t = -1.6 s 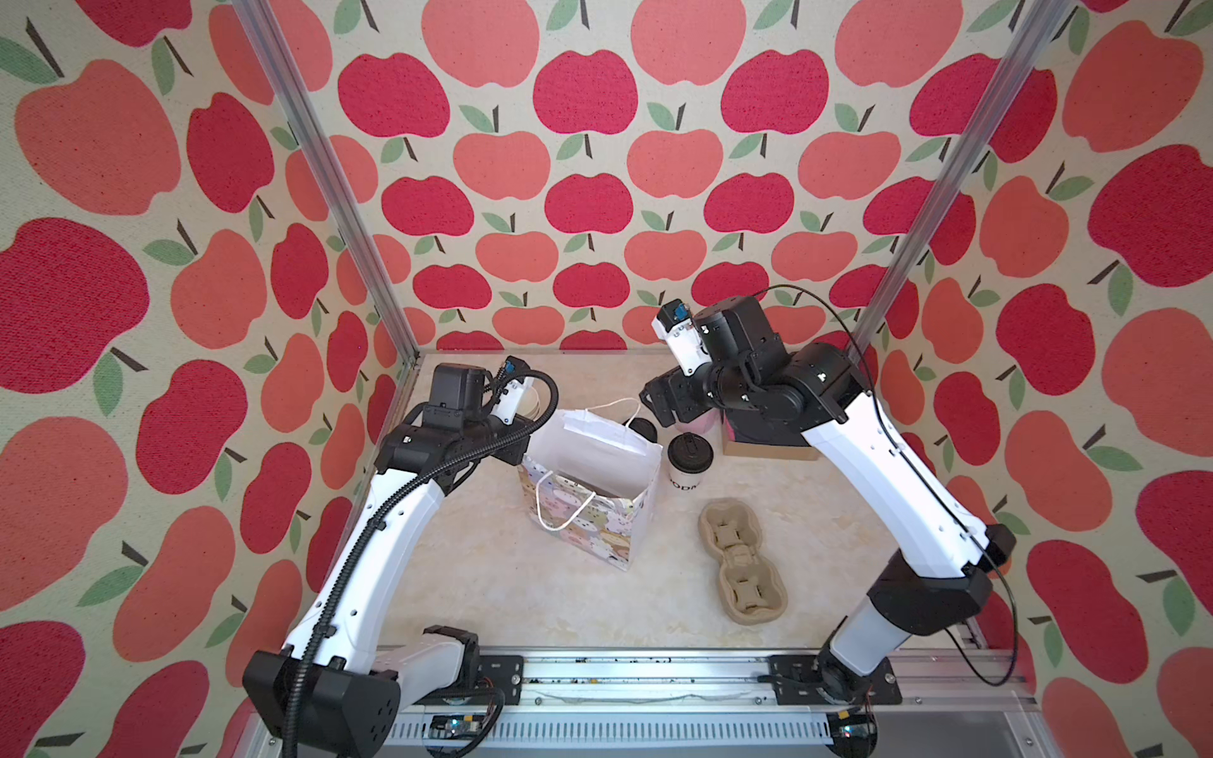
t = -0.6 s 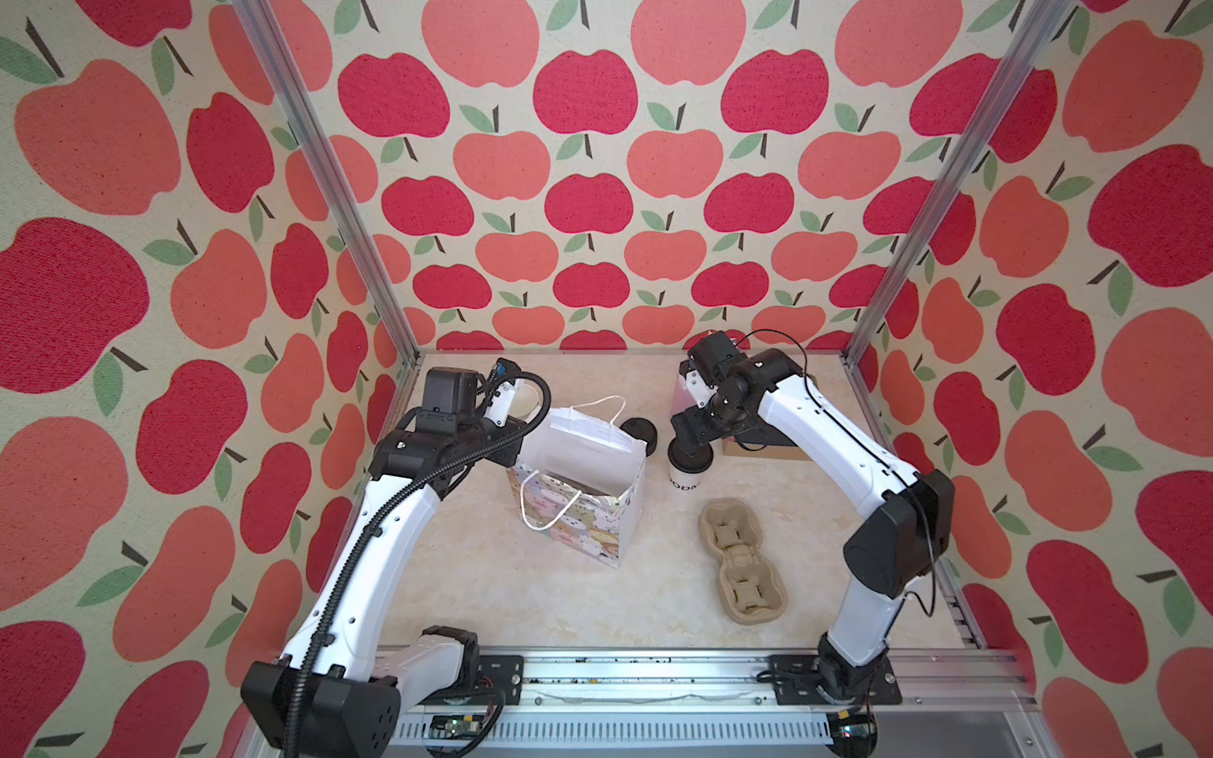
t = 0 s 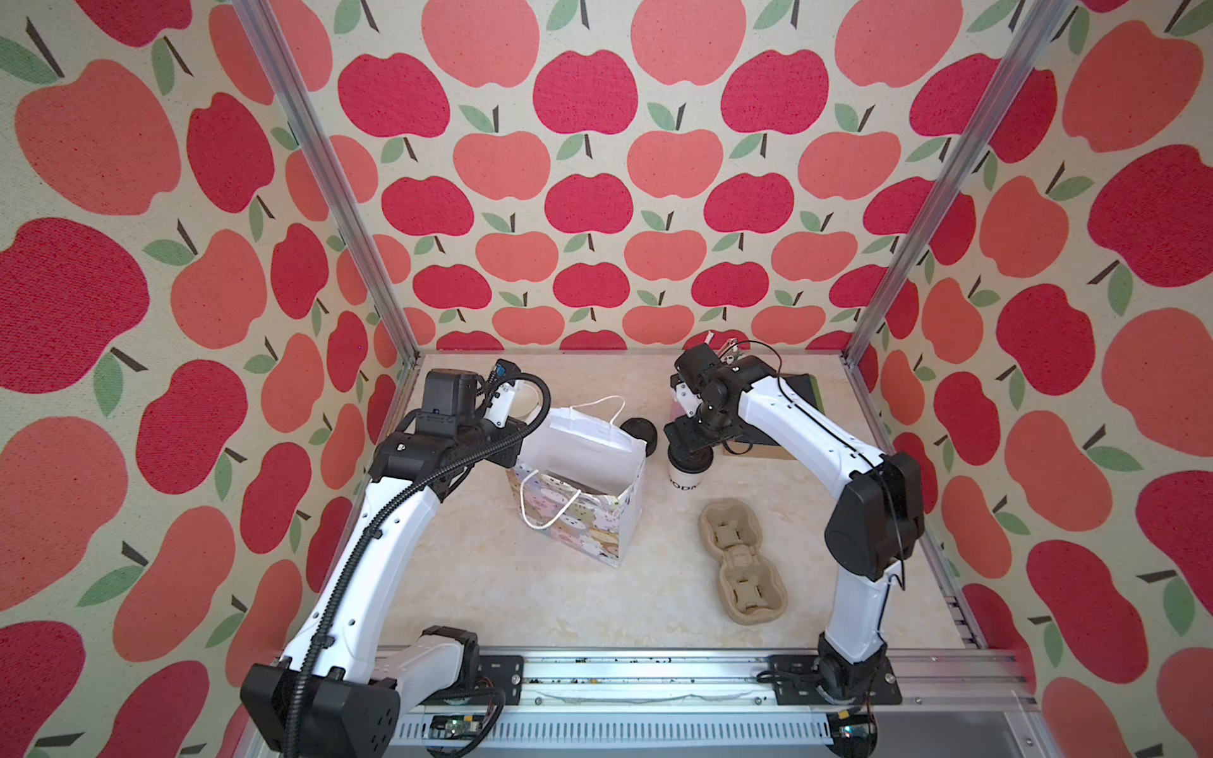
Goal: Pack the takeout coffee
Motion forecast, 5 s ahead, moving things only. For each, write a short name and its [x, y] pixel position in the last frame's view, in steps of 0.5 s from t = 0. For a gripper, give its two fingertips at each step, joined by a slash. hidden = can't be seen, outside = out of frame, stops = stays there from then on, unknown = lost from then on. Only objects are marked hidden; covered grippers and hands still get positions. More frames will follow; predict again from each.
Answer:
left gripper: [519, 455]/[525, 449] [519, 455]/[525, 449] [519, 455]/[525, 449] [519, 455]/[525, 449] [519, 455]/[525, 449] [519, 455]/[525, 449] [520, 451]/[525, 446] [523, 428]/[529, 423] [519, 438]/[527, 415] stops

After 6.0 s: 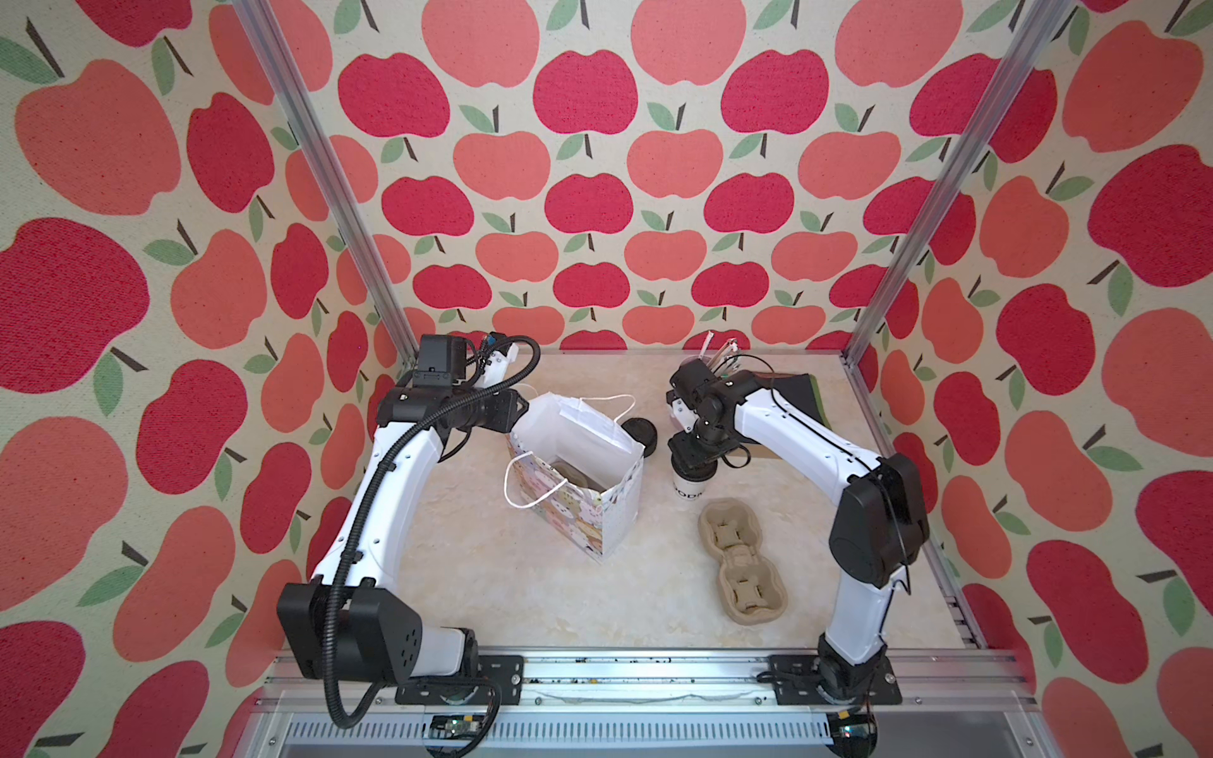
white coffee cup with black lid: [692, 470] [693, 449] [690, 425] [675, 409] [652, 409] [636, 420] [615, 445] [611, 460] [614, 474] [614, 483] [614, 490]
left gripper: [512, 428]/[529, 406] [515, 431]/[530, 409] [519, 432]/[531, 412] [521, 432]/[533, 414] [521, 430]/[533, 415] [531, 434]/[541, 418] [534, 440]/[544, 424] stops
right gripper: [671, 449]/[713, 466] [674, 429]/[713, 452] [674, 406]/[708, 438] [664, 389]/[695, 431] [646, 387]/[679, 434] [629, 399]/[661, 444] [602, 427]/[637, 464] [594, 441]/[630, 473] [595, 457]/[631, 485] [594, 468]/[631, 491] [593, 473]/[631, 496]

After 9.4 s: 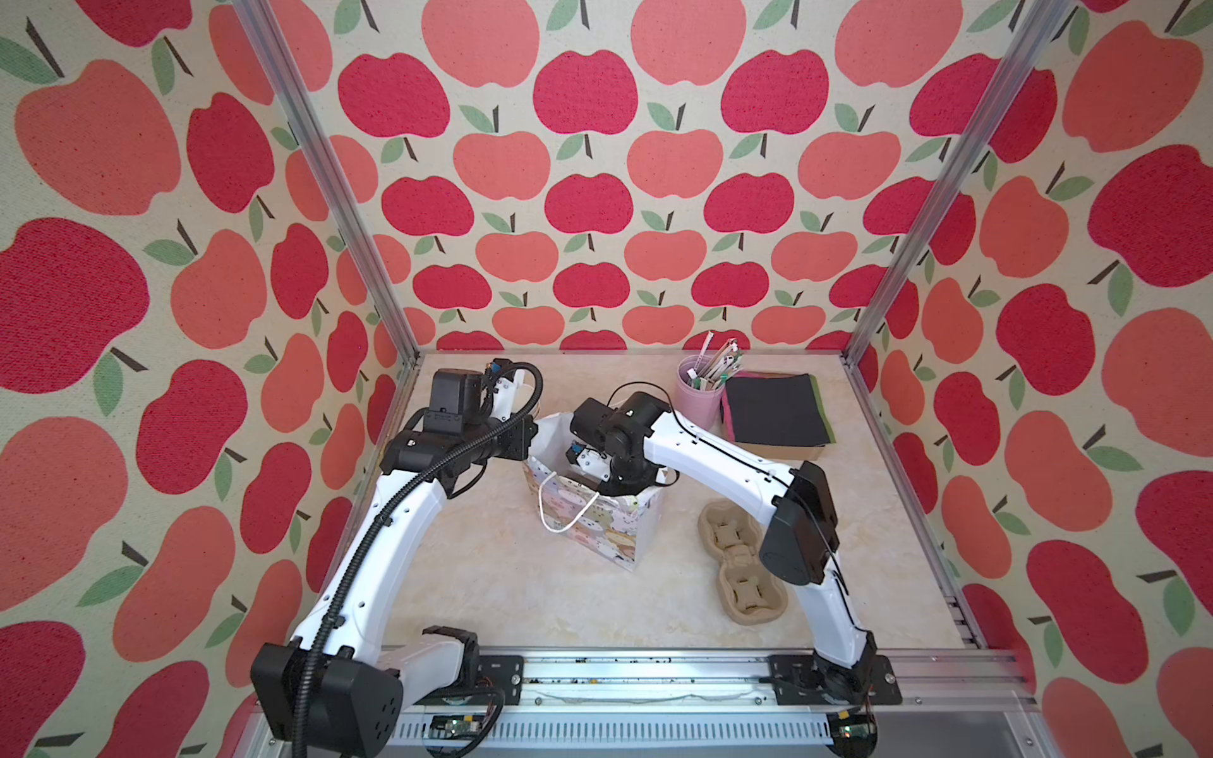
left gripper: [529, 443]/[538, 428] [531, 445]/[538, 430] [534, 453]/[542, 438] [546, 456]/[555, 438] [548, 459]/[557, 440] [543, 460]/[553, 442] [542, 460]/[552, 442] [534, 457]/[546, 431] stops
right gripper: [601, 489]/[643, 508] [597, 489]/[641, 508] [584, 485]/[622, 502] [582, 482]/[617, 501] [578, 475]/[612, 498] [587, 462]/[620, 491] [612, 440]/[648, 474] [699, 381]/[713, 409] [710, 347]/[719, 370] [701, 328]/[707, 342] [701, 339]/[707, 347]

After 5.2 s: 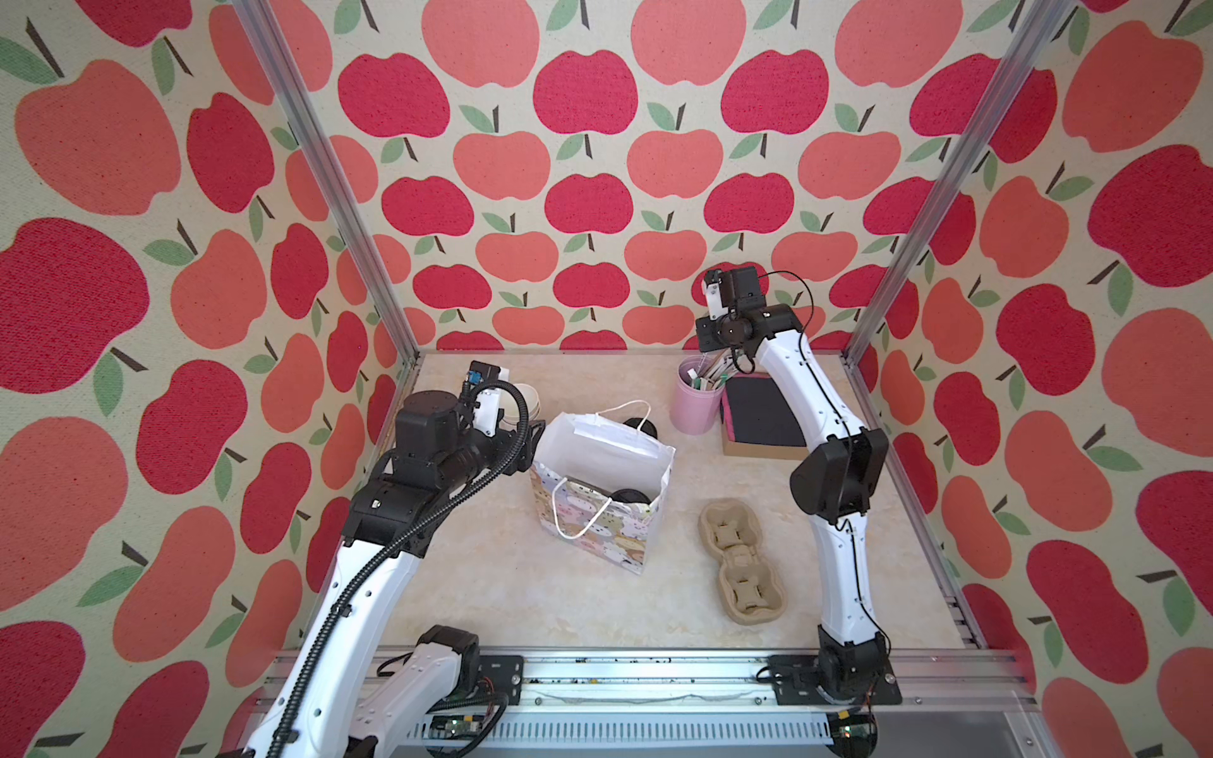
white wrapped straw: [699, 368] [696, 354] [672, 355] [645, 359] [619, 379] [595, 428] [589, 455] [585, 472] stops
right gripper: [701, 343]/[707, 349] [697, 322]/[703, 328] [677, 316]/[682, 323] [653, 312]/[659, 320] [625, 327]/[630, 335] [590, 375]/[595, 382] [578, 406]/[582, 413] [570, 431]/[574, 437] [567, 443]/[581, 455] [558, 448]/[590, 471] [585, 413]/[615, 441]

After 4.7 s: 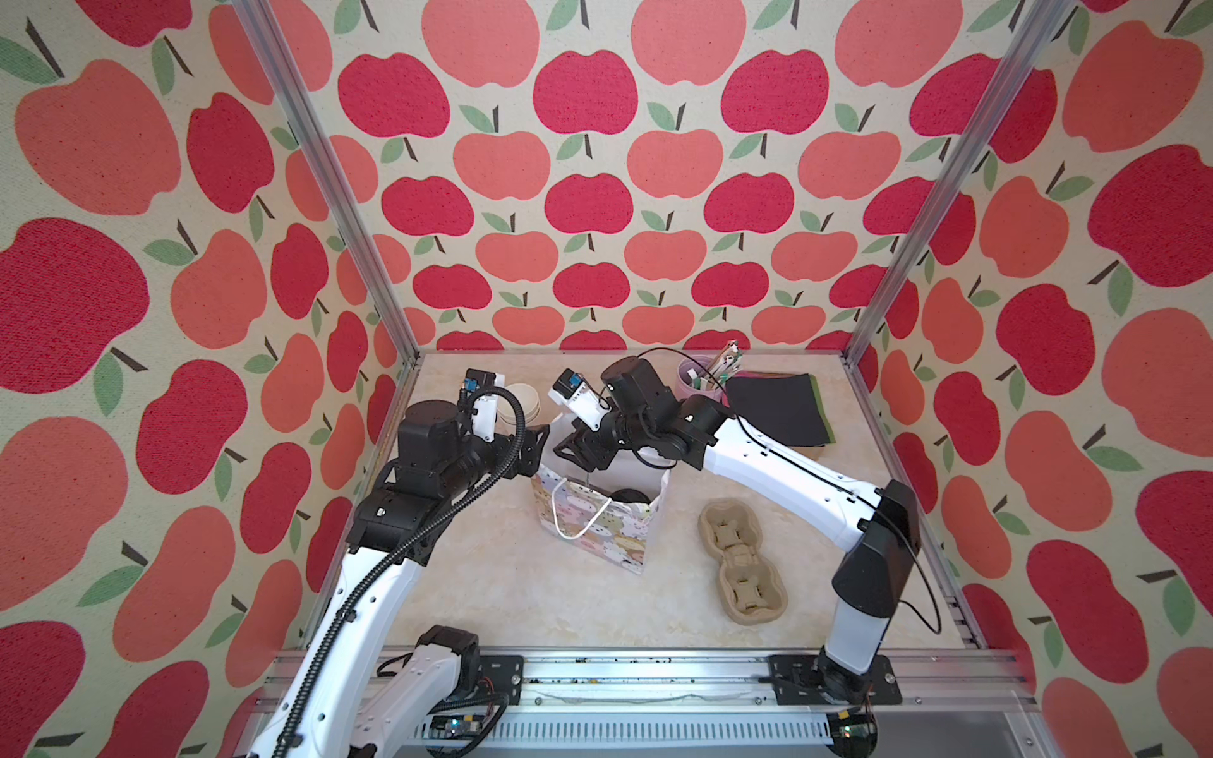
black napkin: [777, 409] [777, 409] [777, 409] [777, 409] [777, 409] [775, 409] [774, 409] [770, 409] [758, 407] stops
right gripper: [553, 449]/[586, 470] [605, 389]/[634, 421] [760, 371]/[775, 397] [808, 385]/[816, 403] [804, 401]/[809, 416] [808, 410]/[809, 423] [812, 407]/[812, 415] [809, 404]/[809, 412] [781, 383]/[783, 390] [756, 387]/[758, 394] [743, 396]/[747, 402]

